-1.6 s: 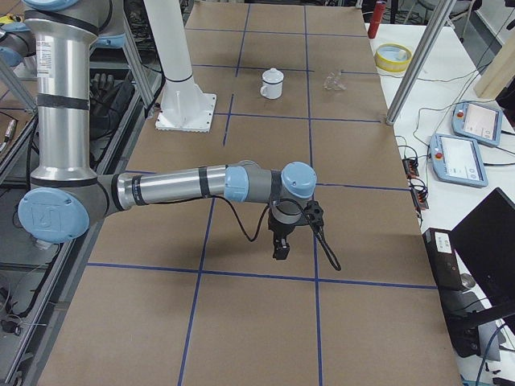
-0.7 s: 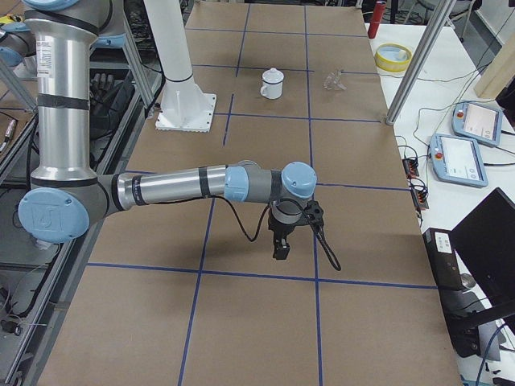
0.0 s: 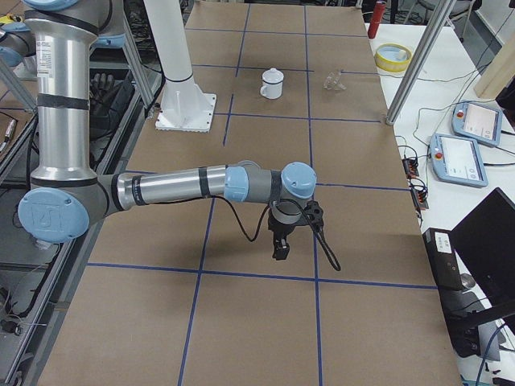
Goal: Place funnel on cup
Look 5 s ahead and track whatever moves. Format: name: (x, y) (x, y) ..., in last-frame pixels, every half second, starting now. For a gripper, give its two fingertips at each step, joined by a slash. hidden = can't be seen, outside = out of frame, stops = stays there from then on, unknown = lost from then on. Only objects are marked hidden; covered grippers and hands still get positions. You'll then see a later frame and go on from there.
white cup lid: (273, 75) (273, 75) (273, 75) (273, 75) (273, 75) (273, 75) (273, 74) (274, 58) (274, 44) (271, 54) (268, 63)
robot's left gripper: outside (307, 12)/(305, 18) (291, 44)/(293, 51) (274, 63)/(277, 72) (270, 70)/(272, 77) (270, 71)/(272, 77) (272, 71)/(273, 74) (278, 45)/(278, 48) (270, 45)/(270, 48) (265, 64)/(265, 67) (264, 69)/(263, 72)

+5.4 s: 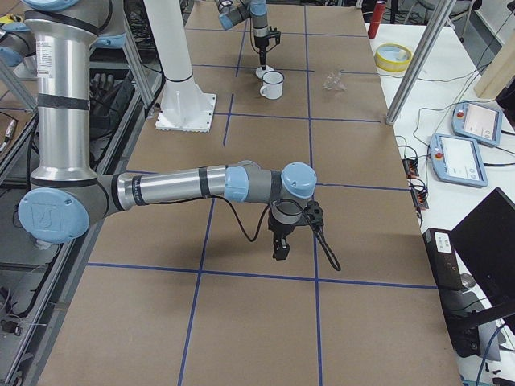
clear funnel: (334, 81) (334, 81) (334, 81) (334, 81) (334, 81) (335, 81) (339, 81) (342, 70) (323, 59) (292, 48) (279, 53)
robot's left gripper: (264, 68)/(263, 73) (274, 59)/(277, 65) (298, 62)/(309, 61) (321, 73)/(334, 66) (329, 79)/(342, 71) (335, 78)/(344, 72) (342, 73)/(342, 73) (346, 62)/(346, 62) (325, 46)/(325, 46) (298, 43)/(299, 43) (285, 53)/(285, 53)

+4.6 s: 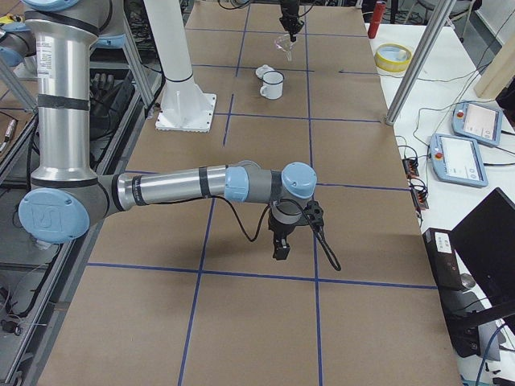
clear funnel: (285, 45) (277, 55) (272, 64) (272, 69) (273, 73) stops
robot's left gripper: (292, 45)/(293, 45) (283, 56)/(284, 57) (276, 72)/(276, 72) (277, 79)/(277, 80) (277, 80)/(278, 81) (277, 79)/(278, 82) (276, 70)/(281, 79) (288, 37)/(289, 46) outside/(293, 7) outside outside

